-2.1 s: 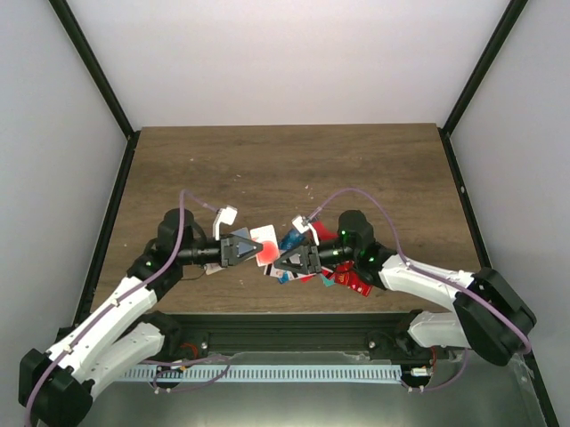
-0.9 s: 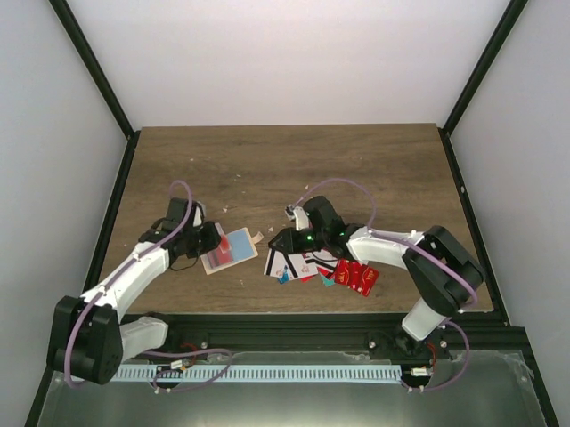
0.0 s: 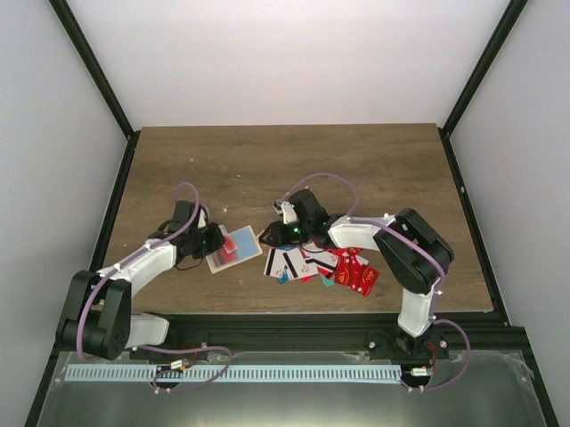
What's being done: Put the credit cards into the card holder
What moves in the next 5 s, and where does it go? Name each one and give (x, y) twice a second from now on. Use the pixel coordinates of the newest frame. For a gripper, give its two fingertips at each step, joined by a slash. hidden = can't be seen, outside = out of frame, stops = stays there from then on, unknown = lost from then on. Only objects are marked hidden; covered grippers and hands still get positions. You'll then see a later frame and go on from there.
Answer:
white card with red circles: (225, 241) (227, 243) (229, 244) (230, 245) (232, 246) (235, 247) (238, 248) (241, 248) stops
robot's left gripper: (224, 239)/(224, 239) (227, 242)/(227, 242) (230, 242)/(230, 242) (231, 244)/(231, 244) (233, 244)/(233, 244) (233, 248)/(234, 248) (237, 247)/(237, 247) (241, 248)/(241, 248) (244, 245)/(244, 245) stops

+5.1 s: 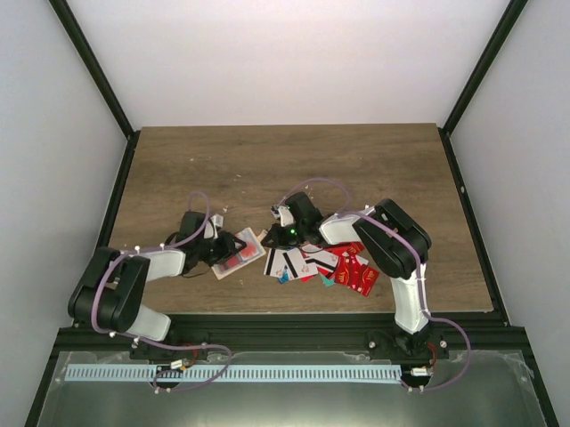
beige card holder: (235, 254) (227, 256) (224, 259) stops
white card with red circles: (245, 248) (237, 251) (234, 252) (233, 253) (233, 253) (235, 252) (235, 252) (232, 252) hidden hidden hidden
robot's left gripper: (240, 248)/(245, 244) (231, 252)/(245, 243) (222, 255)/(245, 243) (224, 246)/(227, 245) (226, 252)/(226, 252) (230, 252)/(230, 252) (231, 252)/(231, 252) (226, 251)/(229, 250) (213, 236)/(219, 233) (203, 240)/(210, 238) (223, 242)/(231, 240)
robot's right gripper: (262, 244)/(263, 244) (262, 244)/(263, 244) (264, 245)/(264, 245) (251, 246)/(254, 245) (242, 247)/(247, 247) (241, 250)/(249, 250) (239, 251)/(244, 250) (230, 253)/(236, 253) (214, 256)/(220, 255) (202, 263)/(209, 262) (243, 243)/(255, 240)

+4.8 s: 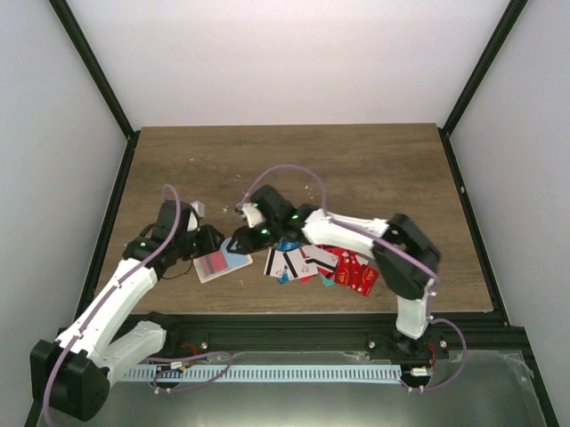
red VIP card: (363, 279) (363, 279) (362, 279) (357, 280) (351, 281) (334, 283) (333, 280) (333, 267) (332, 268) (321, 280) (315, 300)
red VIP card: (346, 270) (346, 270) (346, 270) (341, 268) (336, 266) (324, 264) hidden (326, 262) (323, 262) (309, 269) (301, 283)
red VIP card: (354, 275) (354, 275) (354, 275) (350, 275) (346, 274) (334, 277) (333, 276) (339, 266) (339, 267) (330, 274) (324, 283)
white card with black stripe: (295, 264) (295, 264) (295, 264) (295, 264) (295, 264) (287, 262) (286, 262) (286, 262) (285, 262) (281, 265) (278, 273)
robot's left gripper: (216, 240)/(224, 237) (262, 254)/(270, 254) (278, 254)/(286, 255) (276, 258)/(284, 259) (274, 262)/(282, 262) (273, 266)/(281, 267) (272, 271)/(279, 272) (274, 269)/(281, 270) (273, 269)/(280, 270) (273, 269)/(280, 271) (275, 275)/(282, 276)
robot's right gripper: (228, 250)/(237, 247) (311, 243)/(342, 248) (358, 263)/(389, 278) (357, 272)/(379, 284) (352, 273)/(368, 281) (317, 284)/(333, 290) (291, 295)/(310, 296) (322, 267)/(341, 269) (328, 246)/(348, 248) (315, 262)/(333, 261) (303, 294)/(320, 290)

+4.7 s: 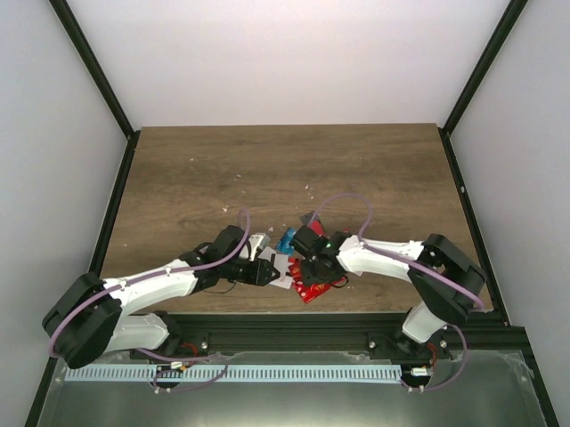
red VIP card: (314, 288) (316, 310) (316, 315) (316, 315) (317, 315) (318, 315) (318, 315) (316, 313) (315, 296) (295, 268) (271, 245)
red VIP card: (301, 273) (301, 292) (305, 292) (309, 289) (313, 287) (316, 288) (317, 288) (315, 288) (310, 281) stops
robot's left gripper: (273, 274)/(280, 275) (276, 276)/(283, 277) (285, 284)/(291, 286) (302, 299)/(307, 302) (306, 308)/(311, 311) (310, 311)/(313, 313) (312, 310)/(316, 312) (313, 310)/(317, 312) (312, 298)/(315, 300) (277, 252)/(285, 258) (254, 239)/(263, 249)
robot's right gripper: (306, 280)/(323, 277) (306, 303)/(323, 299) (310, 286)/(336, 288) (317, 315)/(340, 321) (322, 310)/(336, 317) (324, 313)/(335, 318) (327, 314)/(333, 317) (329, 313)/(331, 313) (325, 294)/(325, 294) (306, 247)/(306, 247) (285, 244)/(285, 244)

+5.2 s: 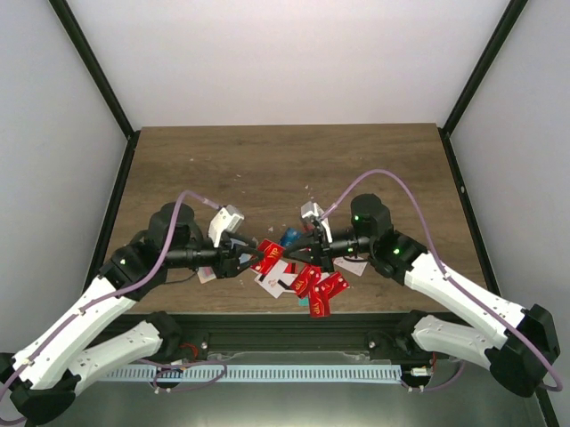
red VIP card: (267, 257) (264, 262) (262, 262) (261, 262) (238, 242) (224, 246) (220, 248) (218, 249) (219, 254) stops
robot's left gripper: (256, 246)/(264, 256) (261, 256)/(264, 261) (257, 257)/(259, 263) (259, 262)/(259, 262) (240, 233)/(240, 233) (219, 244)/(219, 244) (219, 244)/(219, 244) (216, 247)/(216, 247) (217, 251)/(217, 251) (221, 253)/(221, 253) (222, 251)/(222, 251)
robot's right gripper: (283, 253)/(283, 253) (281, 256)/(281, 256) (280, 257)/(280, 257) (279, 257)/(279, 257) (270, 237)/(276, 230) (246, 226)/(257, 222) (248, 240)/(257, 236) (252, 238)/(252, 237) (259, 233)/(259, 233) stops

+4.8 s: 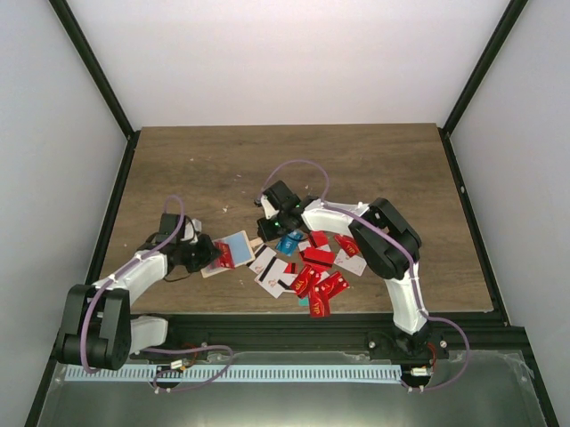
red VIP card: (223, 254) (223, 252) (223, 250) (226, 249) (229, 249) (234, 251) stops
robot's left gripper: (221, 252)/(221, 252) (222, 249)/(222, 249) (223, 246)/(223, 246) (225, 245)/(225, 245) (228, 245)/(228, 245) (232, 249)/(234, 248) (221, 249)/(231, 243) (222, 254)/(233, 248) (226, 253)/(237, 248) (231, 252)/(242, 248) (225, 252)/(235, 248)

